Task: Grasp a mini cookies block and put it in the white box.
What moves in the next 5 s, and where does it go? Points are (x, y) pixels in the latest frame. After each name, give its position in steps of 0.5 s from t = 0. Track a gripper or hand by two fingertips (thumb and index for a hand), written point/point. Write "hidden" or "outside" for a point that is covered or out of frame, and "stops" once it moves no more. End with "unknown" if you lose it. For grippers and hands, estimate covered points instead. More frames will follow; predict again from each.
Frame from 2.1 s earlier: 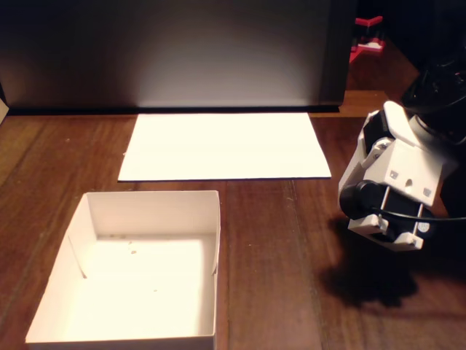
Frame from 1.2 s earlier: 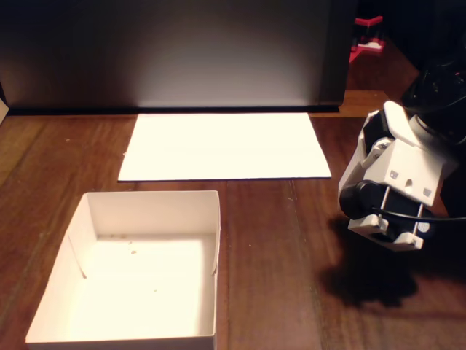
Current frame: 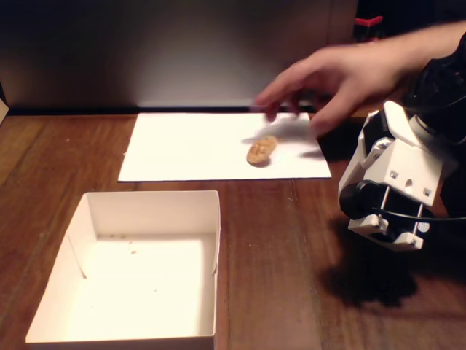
gripper: (355, 225)/(354, 225) (355, 225)/(354, 225) (355, 225)/(354, 225) (335, 219)/(334, 219) (310, 155)/(305, 151) (283, 87)/(270, 77) (285, 107)/(268, 100) (273, 125)/(244, 114) (277, 144)/(246, 133) (276, 157)/(244, 145) (272, 166)/(238, 153)

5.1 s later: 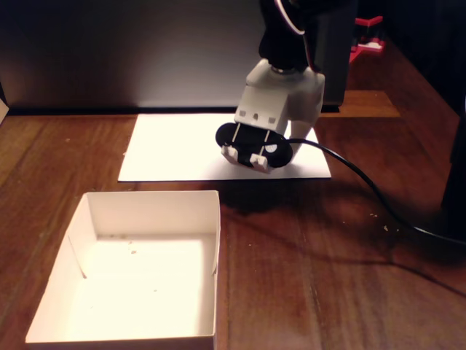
gripper: (274, 170)/(240, 158) (280, 176)/(245, 167) (279, 175)/(251, 167) (279, 174)/(245, 165) (278, 172)/(242, 163) (271, 169)/(232, 160) (271, 163)/(235, 153) (272, 168)/(236, 160) (277, 174)/(240, 166) stops

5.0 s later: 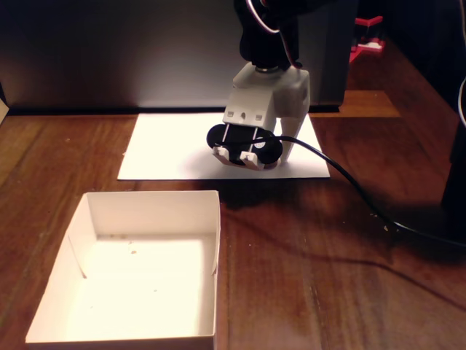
mini chocolate chip cookie: (261, 157) (263, 157) hidden hidden (199, 70) (164, 127) (142, 209) hidden (86, 279) stops
gripper: (274, 173)/(241, 165) (273, 173)/(248, 167) (269, 155)/(244, 148) (245, 113)/(216, 101) (202, 71)/(164, 52) (184, 156)/(138, 144) (164, 234)/(119, 229) (163, 260)/(118, 257) (161, 248)/(109, 243) (199, 191)/(199, 191) (248, 97)/(248, 97)

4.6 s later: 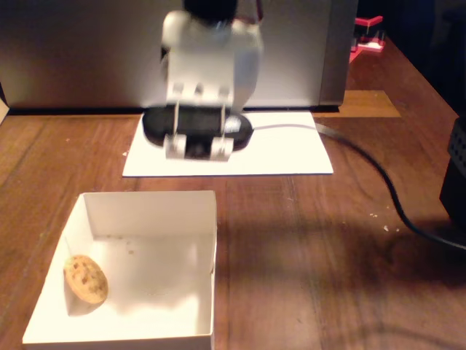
gripper: (206, 170)/(205, 170) (254, 73)/(254, 73) (306, 112)/(306, 112) (330, 171)/(330, 171) (349, 213)/(348, 212) (352, 221)/(352, 220) (354, 222)/(353, 222) stops

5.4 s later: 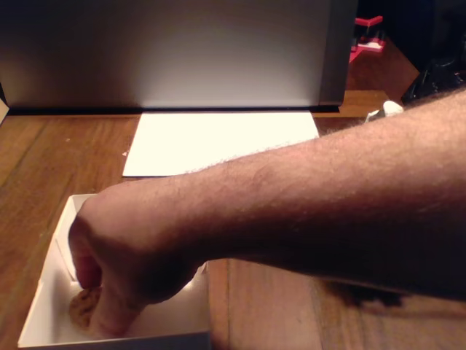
mini chocolate chip cookie: (93, 308) (204, 143) (255, 142) (250, 152) stops
human hand: (100, 330)/(90, 285) (213, 154)/(192, 137) (284, 194)/(218, 176) (264, 259)/(183, 242) (227, 299)/(159, 292) outside outside outside outside outside outside
gripper: (356, 225)/(355, 225) (356, 225)/(355, 225) (356, 225)/(355, 225) (356, 225)/(355, 225) (356, 225)/(355, 225) (356, 225)/(355, 225) (331, 187)/(331, 187) (315, 120)/(296, 116) (257, 81)/(236, 70) (264, 131)/(233, 120) (265, 144)/(231, 133)

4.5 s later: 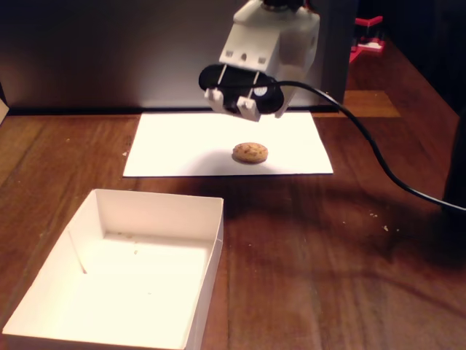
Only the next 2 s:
gripper: (264, 131)/(233, 120) (265, 144)/(231, 133) (268, 162)/(231, 152) (269, 167)/(235, 158) (264, 170)/(229, 161)

